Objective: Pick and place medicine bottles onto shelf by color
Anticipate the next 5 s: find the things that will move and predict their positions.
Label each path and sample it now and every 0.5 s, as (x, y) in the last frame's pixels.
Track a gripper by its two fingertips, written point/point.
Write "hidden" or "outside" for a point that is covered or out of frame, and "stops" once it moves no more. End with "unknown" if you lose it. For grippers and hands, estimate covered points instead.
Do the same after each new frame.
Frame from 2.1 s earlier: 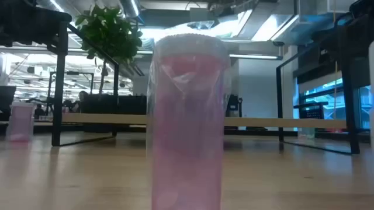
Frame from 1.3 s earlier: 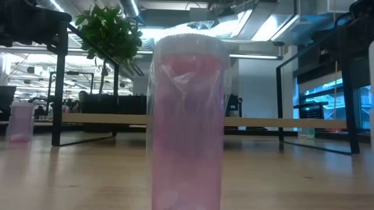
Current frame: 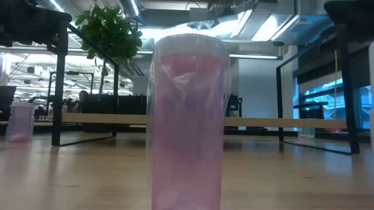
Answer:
robot's left gripper: (67, 16)/(67, 16) (67, 16)/(67, 16) (67, 16)/(67, 16) (67, 16)/(67, 16) (67, 16)/(67, 16) (67, 16)/(67, 16) (67, 16)/(67, 16) (67, 16)/(67, 16) (69, 11)/(69, 11) (85, 14)/(85, 14) (95, 17)/(95, 17)
robot's right gripper: outside/(327, 1) outside (311, 29)/(311, 29) (311, 18)/(311, 18) outside outside (298, 22)/(298, 22) (297, 33)/(298, 35) (288, 42)/(287, 43) (280, 47)/(280, 47) (275, 43)/(275, 44)

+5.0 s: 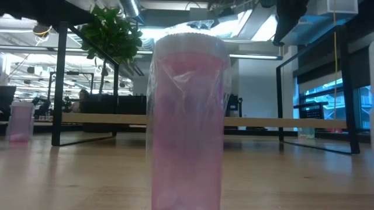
robot's left gripper: (95, 18)/(95, 18) (109, 15)/(109, 15) (118, 13)/(118, 13) (119, 19)/(119, 19) stops
robot's right gripper: (274, 43)/(274, 44) (269, 43)/(270, 46) (280, 45)/(284, 50) (282, 49)/(287, 52) (278, 48)/(284, 52) (280, 50)/(287, 53) (291, 48)/(299, 51) (289, 47)/(298, 51) (288, 47)/(298, 50) (291, 62)/(303, 64) (287, 63)/(299, 65)

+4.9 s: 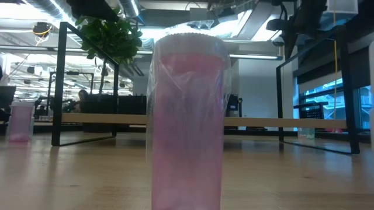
robot's right gripper: (286, 63)/(299, 65) (290, 63)/(303, 65) (286, 63)/(308, 66) (288, 63)/(307, 65) (287, 66)/(307, 67) (295, 81)/(313, 79) (298, 106)/(316, 103) (301, 114)/(319, 111) (301, 120)/(320, 117) (301, 120)/(320, 117) (306, 126)/(325, 123)

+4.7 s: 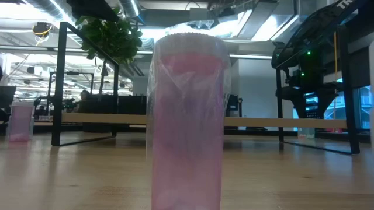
green medicine bottle: (309, 124) (309, 124) (309, 124) (308, 124) (308, 124) (308, 124) (308, 124) (307, 124) (300, 118) (290, 110) (272, 82)
robot's right gripper: (301, 120)/(320, 117) (299, 125)/(317, 122) (300, 124)/(318, 121) (300, 124)/(316, 122) (310, 131)/(323, 128) (302, 127)/(315, 124) (302, 127)/(314, 124) (304, 126)/(312, 125) (300, 125)/(306, 124) (287, 108)/(293, 108) (266, 75)/(271, 75)

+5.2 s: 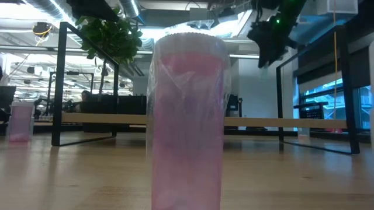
green medicine bottle: (264, 69) (255, 62) (251, 63) (248, 63) (244, 65) (237, 74) (235, 74) (233, 74) (232, 74) (240, 66) (243, 64)
robot's left gripper: (119, 20)/(119, 20) (112, 6)/(112, 6) outside outside outside outside outside outside outside outside outside
robot's right gripper: (259, 67)/(263, 67) (250, 58)/(254, 59) (242, 35)/(245, 38) (242, 41)/(241, 43) (240, 58)/(238, 60) (234, 70)/(232, 72) (236, 74)/(234, 75) (232, 75)/(230, 77) (230, 66)/(227, 69) (240, 62)/(237, 66) (242, 52)/(240, 55)

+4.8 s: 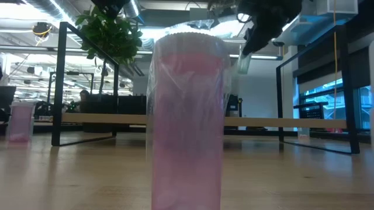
green medicine bottle: (244, 61) (241, 68) (238, 76) (238, 86) (241, 93) (243, 97) (245, 102) (246, 105) stops
robot's right gripper: (242, 52)/(239, 56) (240, 63)/(237, 66) (238, 70)/(235, 72) (239, 81)/(237, 83) (240, 89)/(237, 90) (241, 95)/(238, 95) (244, 104)/(242, 104) (245, 104)/(242, 104) (248, 105)/(243, 105) (249, 102)/(243, 103) (249, 90)/(244, 92)

